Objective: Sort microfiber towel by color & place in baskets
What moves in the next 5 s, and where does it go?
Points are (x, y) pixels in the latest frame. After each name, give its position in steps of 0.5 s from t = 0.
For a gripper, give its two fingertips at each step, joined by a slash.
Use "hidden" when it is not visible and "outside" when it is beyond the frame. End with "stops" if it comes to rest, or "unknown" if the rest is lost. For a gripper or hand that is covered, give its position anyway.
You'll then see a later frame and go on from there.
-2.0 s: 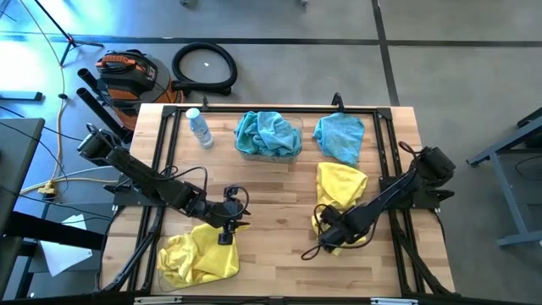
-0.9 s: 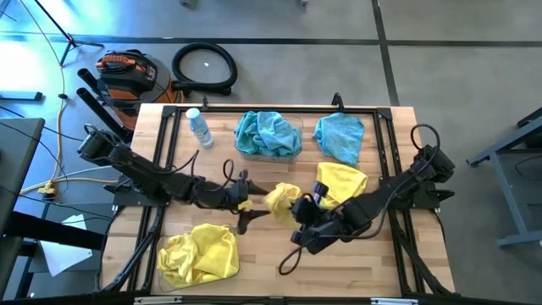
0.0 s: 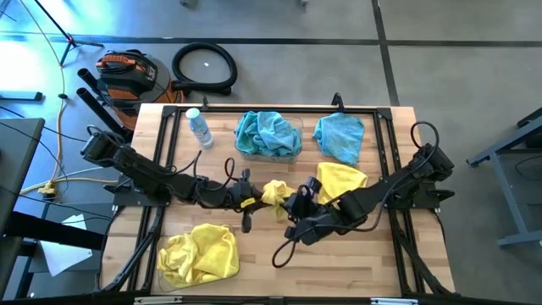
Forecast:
yellow microfiber towel: (276, 197) (240, 214) (203, 252) stops
robot's left gripper: (275, 200)/(275, 201) (240, 222)/(240, 222) (216, 250)/(216, 250) (220, 255)/(220, 255) (218, 253)/(220, 260) (215, 244)/(216, 253) (216, 250)/(217, 259) (217, 251)/(219, 259) (204, 250)/(208, 265) (200, 247)/(205, 262) (211, 242)/(217, 257)
robot's right gripper: (281, 205)/(283, 200) (302, 210)/(305, 204) (299, 222)/(303, 217) stops

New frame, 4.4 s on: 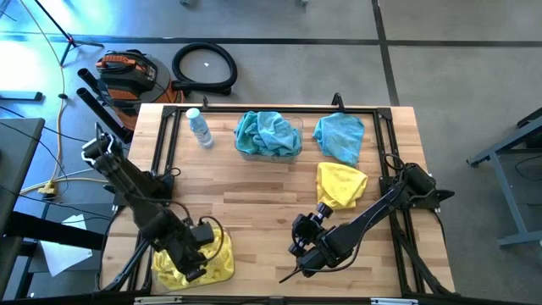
robot's left gripper: (201, 249)/(205, 264) (212, 238)/(218, 253) (210, 245)/(216, 259) (209, 242)/(212, 258) (225, 215)/(226, 232) (245, 191)/(246, 207) (240, 180)/(241, 195) (233, 178)/(234, 193) stops
robot's right gripper: (295, 222)/(299, 217) (295, 222)/(299, 217) (295, 222)/(299, 217) (295, 222)/(299, 217) (298, 215)/(302, 211) (313, 196)/(317, 192) (328, 159)/(332, 157) (340, 135)/(345, 134) (339, 141)/(344, 140) (340, 146)/(342, 146) (345, 138)/(345, 138)

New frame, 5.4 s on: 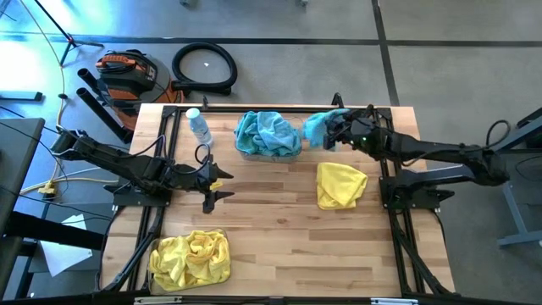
yellow microfiber towel: (340, 185) (340, 185) (340, 185) (340, 185) (340, 185) (340, 185) (340, 185) (338, 185) (313, 185) (289, 185) (281, 189)
blue microfiber towel: (324, 129) (295, 128) (284, 132) stops
robot's left gripper: (233, 178)/(234, 193) (233, 177)/(235, 192) (233, 177)/(235, 192) (233, 177)/(235, 192) (233, 177)/(235, 192) (233, 177)/(235, 192) (233, 177)/(235, 192) (233, 170)/(235, 185) (241, 171)/(244, 186) (258, 168)/(261, 182) (274, 174)/(278, 190)
robot's right gripper: (327, 122)/(327, 122) (299, 114)/(299, 114) (280, 132)/(280, 132) (279, 144)/(280, 144) (278, 139)/(282, 137) (291, 136)/(297, 133) (323, 173)/(329, 170) (336, 190)/(341, 187) (331, 193)/(332, 193) (302, 187)/(302, 186) (292, 188)/(292, 188)

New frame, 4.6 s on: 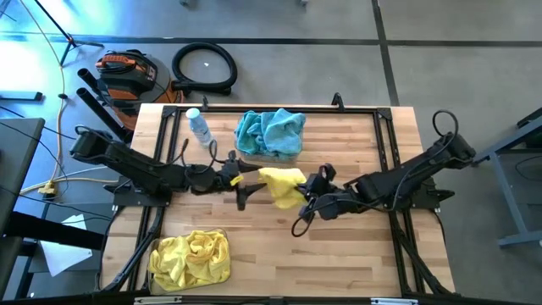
yellow microfiber towel: (284, 186) (280, 190) (277, 194) (260, 208) (220, 235) (202, 250) (189, 262) (183, 267) stops
robot's left gripper: (262, 169)/(266, 184) (275, 176)/(278, 192) (277, 182)/(277, 185) (257, 196)/(257, 196) (222, 224)/(222, 224) (187, 247)/(187, 247) (174, 256)/(174, 256) (186, 264)/(186, 264) (183, 263)/(185, 267) (176, 264)/(178, 271) (175, 264)/(177, 270)
robot's right gripper: (297, 186)/(297, 186) (292, 188)/(292, 188) (291, 188)/(292, 188) (298, 190)/(303, 183) (313, 190)/(320, 185) (308, 192)/(315, 186) stops

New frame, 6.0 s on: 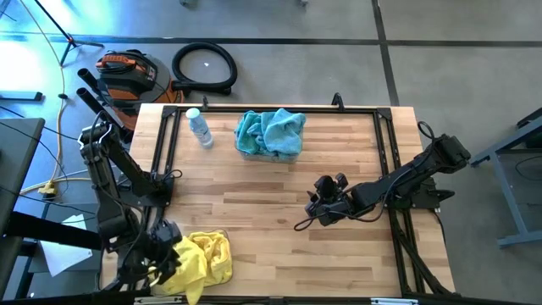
robot's left gripper: (180, 259)/(182, 266) (185, 258)/(187, 264) (186, 258)/(188, 264) (190, 249)/(192, 255) (217, 209)/(219, 216) (240, 180)/(242, 187) (225, 162)/(226, 168) (212, 157)/(213, 163) stops
robot's right gripper: (307, 192)/(314, 186) (307, 192)/(314, 186) (307, 192)/(314, 186) (307, 192)/(314, 186) (307, 192)/(314, 186) (307, 189)/(313, 183) (307, 188)/(313, 182) (307, 188)/(314, 182) (308, 188)/(314, 182) (308, 185)/(314, 178) (303, 190)/(303, 189)

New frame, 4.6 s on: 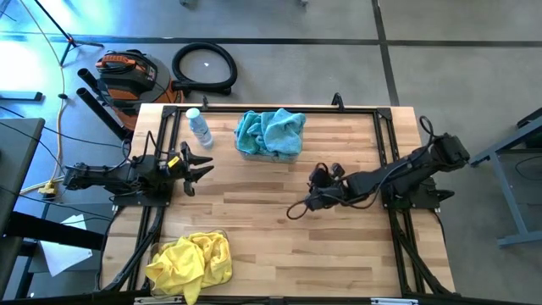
robot's right gripper: (308, 184)/(313, 179) (304, 188)/(304, 188) (321, 174)/(321, 174) (331, 175)/(331, 175) (339, 172)/(339, 172) stops

